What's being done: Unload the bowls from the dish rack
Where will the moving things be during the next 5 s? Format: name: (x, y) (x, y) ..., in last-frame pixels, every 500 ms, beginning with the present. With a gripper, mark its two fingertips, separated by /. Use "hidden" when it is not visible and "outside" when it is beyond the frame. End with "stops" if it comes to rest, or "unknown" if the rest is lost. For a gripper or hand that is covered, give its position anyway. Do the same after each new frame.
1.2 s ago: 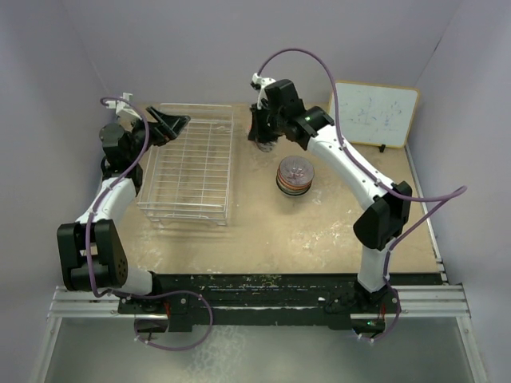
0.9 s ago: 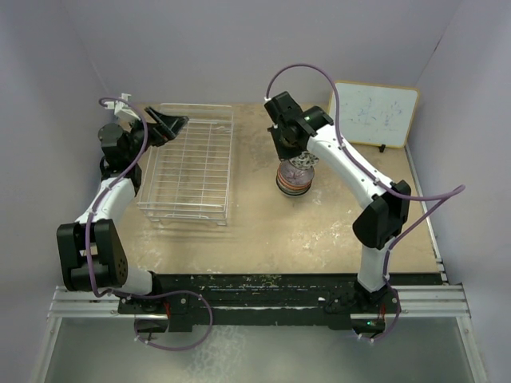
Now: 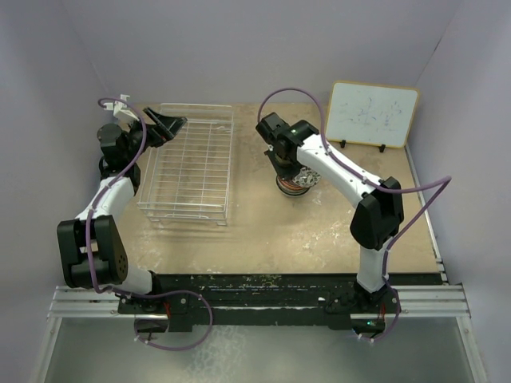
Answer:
robot's left gripper: (171, 125)/(184, 118) (172, 125)/(185, 118) (172, 125)/(184, 118) (171, 124)/(184, 118) (163, 128)/(189, 130) (135, 172)/(166, 172) (137, 181)/(168, 181) stops
robot's right gripper: (290, 178)/(290, 178) (285, 176)/(285, 176) (279, 176)/(289, 171) (285, 158)/(299, 153) (312, 162)/(340, 160) (339, 173)/(366, 179) (339, 165)/(366, 170) stops

